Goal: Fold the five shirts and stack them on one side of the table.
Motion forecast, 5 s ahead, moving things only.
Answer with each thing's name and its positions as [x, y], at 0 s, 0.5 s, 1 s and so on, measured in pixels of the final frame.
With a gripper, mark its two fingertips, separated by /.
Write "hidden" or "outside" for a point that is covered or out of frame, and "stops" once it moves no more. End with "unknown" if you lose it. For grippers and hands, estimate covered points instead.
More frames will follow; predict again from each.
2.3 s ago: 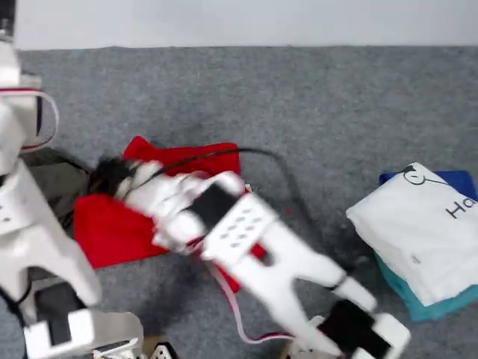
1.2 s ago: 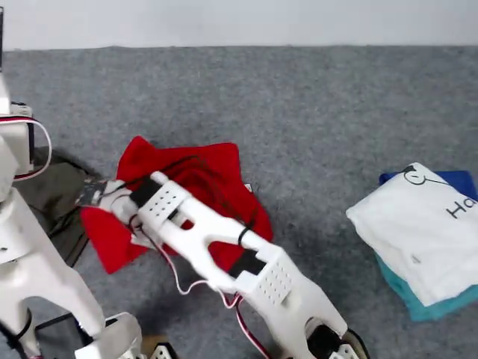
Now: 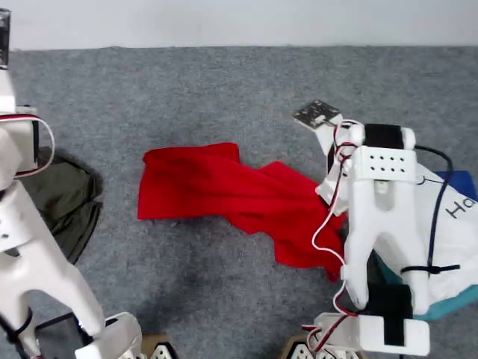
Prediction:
red t-shirt: [243, 205] [244, 205] [245, 205] [245, 205] [245, 205] [245, 205] [245, 205] [246, 205] [245, 203] [245, 195] [248, 196]
left gripper: [19, 141]/[33, 143] [69, 167]/[83, 172] [119, 193]/[132, 201] [138, 206]/[152, 216] [137, 207]/[150, 219] [135, 202]/[147, 215] [136, 201]/[146, 214] [141, 208]/[148, 217] [144, 212]/[149, 216] [143, 210]/[148, 214] [139, 201]/[144, 204]
right gripper: [329, 203]/[334, 200] [326, 220]/[333, 216] [324, 237]/[331, 232] [323, 244]/[331, 238] [323, 244]/[331, 238] [318, 250]/[331, 241] [314, 253]/[332, 243] [316, 252]/[331, 244] [323, 243]/[329, 238] [331, 207]/[337, 204] [333, 187]/[339, 183]

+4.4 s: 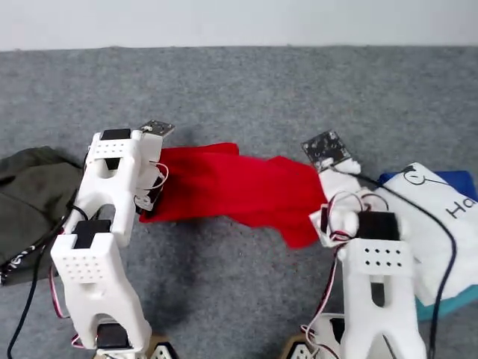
red t-shirt: [244, 194] [247, 196] [250, 198] [251, 201] [244, 211] [237, 220] [230, 223] [221, 198] [213, 173] [214, 188] [217, 209]
left gripper: [144, 212]/[149, 216] [140, 203]/[145, 206] [136, 193]/[141, 196] [125, 185]/[132, 188] [91, 185]/[100, 187] [56, 185]/[69, 185] [33, 178]/[48, 176] [58, 138]/[69, 138] [83, 99]/[91, 99] [96, 122]/[102, 123] [101, 161]/[107, 165]
right gripper: [331, 212]/[336, 208] [333, 191]/[339, 187] [335, 170]/[341, 167] [341, 152]/[349, 149] [363, 146]/[376, 140] [385, 140]/[404, 132] [394, 129]/[415, 119] [348, 99]/[362, 92] [302, 69]/[309, 65] [297, 96]/[303, 93] [302, 143]/[308, 140]

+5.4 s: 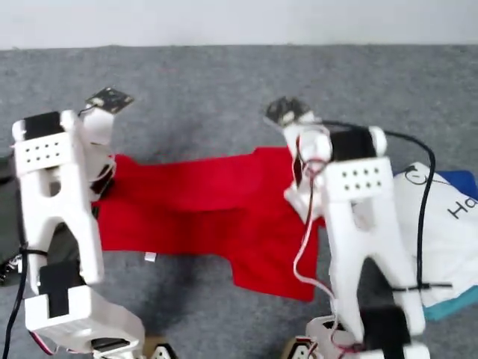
red t-shirt: [218, 215] [217, 221] [217, 227] [218, 230] [220, 233] [220, 232] [222, 230] [228, 228] [230, 229] [231, 228] [230, 220]
left gripper: [93, 197]/[99, 200] [88, 226]/[94, 230] [86, 237]/[94, 241] [89, 221]/[100, 226] [105, 208]/[118, 214] [133, 210]/[146, 216] [140, 213]/[152, 220] [140, 213]/[152, 219] [138, 211]/[148, 216] [126, 202]/[133, 206] [121, 182]/[130, 185]
right gripper: [305, 202]/[311, 198] [306, 251]/[312, 248] [310, 265]/[318, 261] [320, 224]/[332, 218] [322, 185]/[338, 178] [304, 174]/[316, 170] [301, 175]/[307, 172] [324, 175]/[331, 173] [326, 182]/[337, 178] [312, 231]/[326, 222] [292, 286]/[303, 272]

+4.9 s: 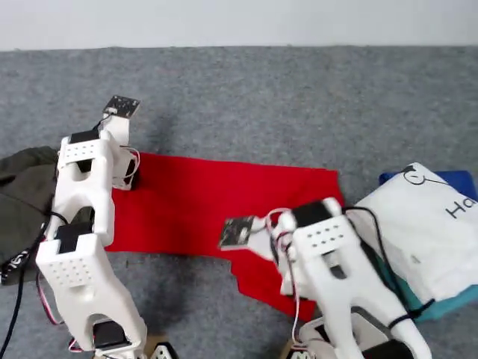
left gripper: [124, 186]/[131, 189] [109, 163]/[122, 168] [108, 156]/[122, 161] [108, 155]/[122, 159] [109, 161]/[123, 165] [112, 169]/[125, 174] [119, 169]/[132, 174] [133, 169]/[146, 174] stops
right gripper: [295, 283]/[307, 270] [278, 298]/[286, 282] [274, 305]/[280, 291] [273, 302]/[277, 294] [269, 289]/[272, 284] [264, 257]/[267, 252] [264, 231]/[268, 224] [263, 220]/[268, 210] [279, 230]/[290, 218] [287, 287]/[295, 273] [287, 292]/[293, 282]

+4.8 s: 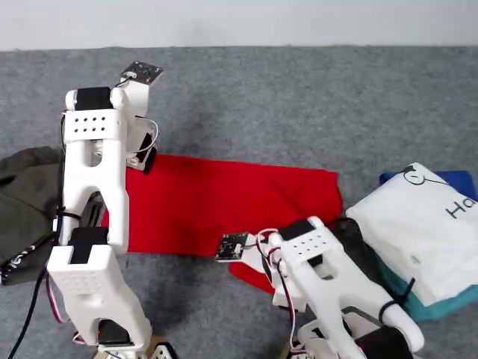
red t-shirt: [228, 216] [228, 216] [226, 213] [222, 207] [219, 203] stops
left gripper: [133, 169]/[146, 174] [133, 169]/[146, 174] [133, 169]/[146, 174] [133, 169]/[146, 174] [133, 174]/[147, 178] [133, 177]/[147, 181] [111, 187]/[128, 191] [98, 196]/[120, 199] [99, 197]/[124, 199] stops
right gripper: [288, 293]/[294, 281] [287, 289]/[291, 282] [279, 265]/[282, 259] [273, 228]/[277, 223] [272, 211]/[278, 204] [281, 192]/[291, 182] [289, 194]/[302, 184] [277, 215]/[289, 204] [254, 230]/[266, 220] [237, 233]/[248, 223] [238, 222]/[249, 212]

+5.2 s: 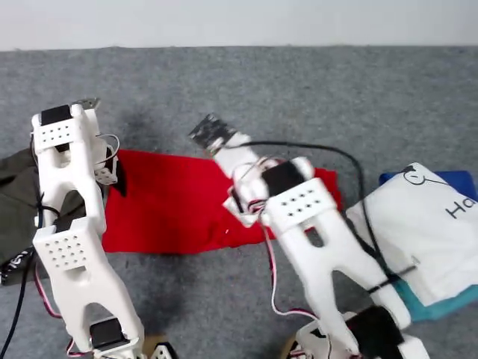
red t-shirt: [219, 203] [219, 203] [219, 203] [222, 202] [239, 202] [265, 202] [278, 202] stops
left gripper: [99, 196]/[124, 197] [97, 206]/[120, 207] [110, 205]/[123, 206] [122, 197]/[128, 198] [174, 177]/[180, 179] [255, 183]/[261, 186] [309, 187]/[316, 192] [308, 184]/[317, 192] [307, 181]/[319, 191] [270, 172]/[284, 182] [208, 160]/[224, 169]
right gripper: [242, 215]/[253, 204] [261, 211]/[273, 200] [261, 211]/[273, 200] [266, 209]/[278, 199] [305, 200]/[318, 193] [354, 196]/[369, 193] [383, 200]/[398, 200] [414, 211]/[429, 214] [445, 222]/[460, 228] [403, 210]/[417, 212] [312, 181]/[326, 176]

